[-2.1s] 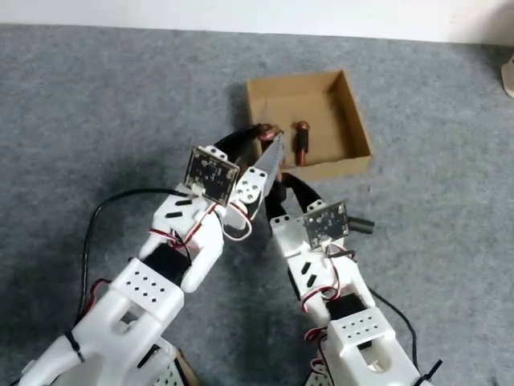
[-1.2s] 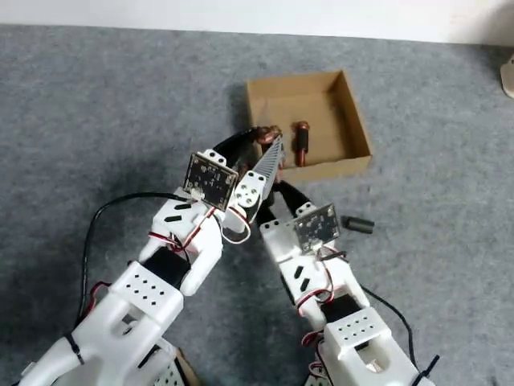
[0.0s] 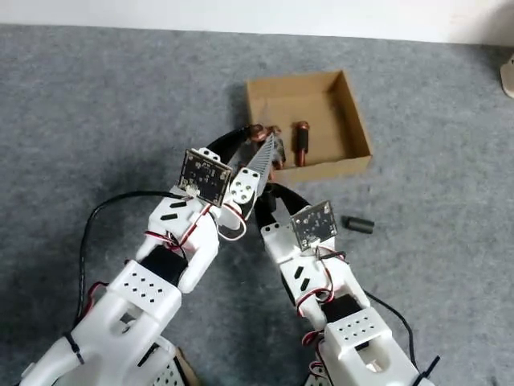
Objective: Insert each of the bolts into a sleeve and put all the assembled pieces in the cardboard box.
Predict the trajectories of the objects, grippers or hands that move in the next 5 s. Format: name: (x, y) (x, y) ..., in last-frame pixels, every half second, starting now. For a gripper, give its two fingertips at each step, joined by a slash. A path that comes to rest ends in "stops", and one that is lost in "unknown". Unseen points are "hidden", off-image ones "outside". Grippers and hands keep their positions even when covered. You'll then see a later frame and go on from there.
copper bolt: (264, 154) (263, 156) (260, 155) (259, 155) (262, 160) (264, 179) (272, 181) (285, 166) (299, 152) (292, 114) hidden
black sleeve: (268, 200) (276, 195) (276, 193) (274, 194) (271, 193) (267, 196) (274, 188) (286, 171) (299, 154) (291, 114) hidden
left gripper: (254, 127)/(273, 133) (252, 131)/(272, 137) (248, 130)/(268, 135) (247, 130)/(267, 135) (252, 134)/(272, 140) (254, 155)/(274, 161) (238, 179)/(268, 184) (213, 199)/(259, 201) (188, 219)/(249, 219) (183, 223)/(247, 223) (183, 223)/(247, 223)
right gripper: (258, 191)/(271, 186) (267, 183)/(281, 179) (267, 182)/(281, 177) (265, 183)/(278, 178) (262, 183)/(276, 177) (259, 186)/(274, 180) (266, 180)/(281, 174) (278, 164)/(294, 160) (291, 149)/(307, 147) (283, 109)/(300, 107) (284, 126)/(300, 124)

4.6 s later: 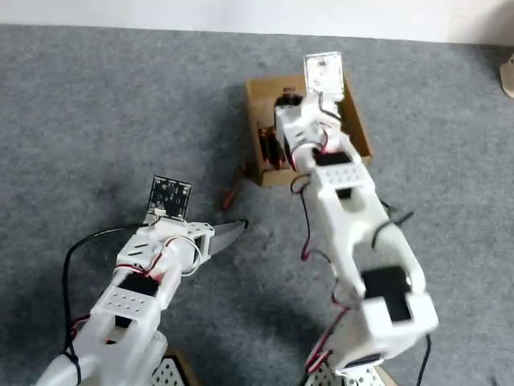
copper bolt: (289, 105) hidden hidden hidden (288, 140) stops
black sleeve: (288, 105) hidden hidden hidden (286, 131) stops
right gripper: (280, 100)/(297, 97) (285, 133)/(301, 131) (310, 157)/(331, 155) (335, 181)/(361, 179) (360, 205)/(390, 203) (360, 216)/(387, 203) (364, 233)/(377, 209) (357, 233)/(366, 212) (358, 231)/(365, 216) (361, 223)/(372, 213) (350, 219)/(366, 218)

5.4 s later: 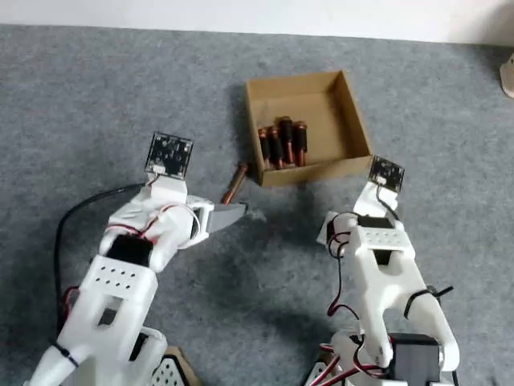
copper bolt: (234, 186) (234, 186) (234, 186) (221, 184) (208, 181) (195, 179) hidden hidden hidden (258, 171) (268, 181)
left gripper: (183, 204)/(248, 207) (195, 193)/(252, 199) (221, 177)/(265, 192) (213, 172)/(246, 184) (205, 168)/(228, 176) (198, 163)/(209, 167) (186, 172)/(203, 176) (203, 166)/(221, 171) (228, 156)/(246, 163) (249, 157)/(268, 164) (254, 166)/(273, 167)
right gripper: (344, 232)/(360, 236) (351, 238)/(367, 242) (351, 232)/(367, 236) (351, 232)/(367, 236) (351, 232)/(367, 236) (351, 232)/(367, 236) (346, 224)/(362, 226) (325, 215)/(342, 215) (301, 205)/(319, 203) (281, 204)/(298, 199) (275, 207)/(293, 201)

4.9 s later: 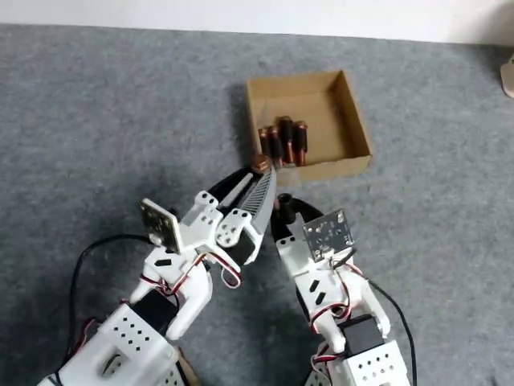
copper bolt: (267, 181) (269, 183) (262, 181) (258, 183) (266, 189) (286, 195) (306, 202) (315, 187) (316, 159) (316, 142) (315, 142)
black sleeve: (286, 208) (281, 211) (275, 215) (270, 217) (275, 216) (291, 214) (307, 212) hidden hidden hidden hidden
left gripper: (254, 166)/(273, 167) (253, 166)/(272, 166) (246, 163)/(266, 163) (243, 165)/(262, 164) (240, 172)/(266, 176) (233, 176)/(277, 193) (225, 179)/(287, 210) (222, 181)/(292, 217) (222, 182)/(292, 218) (222, 182)/(292, 220) (215, 179)/(283, 218)
right gripper: (276, 206)/(294, 201) (271, 209)/(288, 202) (264, 212)/(280, 205) (260, 214)/(276, 206) (266, 213)/(282, 206) (281, 210)/(299, 205) (297, 207)/(315, 204) (306, 188)/(324, 186) (310, 158)/(327, 157) (314, 136)/(335, 136) (321, 167)/(347, 167)

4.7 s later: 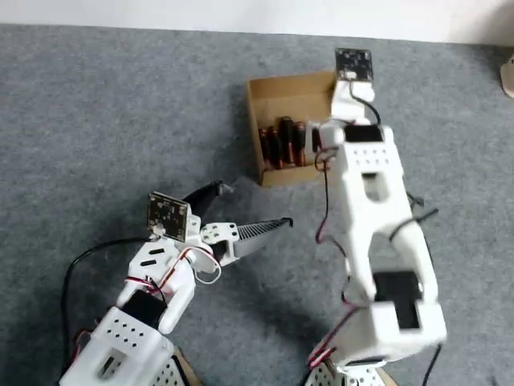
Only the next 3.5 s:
left gripper: (222, 182)/(292, 220) (210, 177)/(277, 216) (189, 193)/(241, 223) (164, 215)/(200, 232) (140, 236)/(158, 242) (133, 242)/(149, 245) (126, 247)/(141, 250) (126, 249)/(141, 251)
right gripper: (316, 133)/(341, 133) (324, 190)/(350, 190) (326, 216)/(349, 217) (327, 236)/(346, 236) (328, 255)/(342, 256) stops

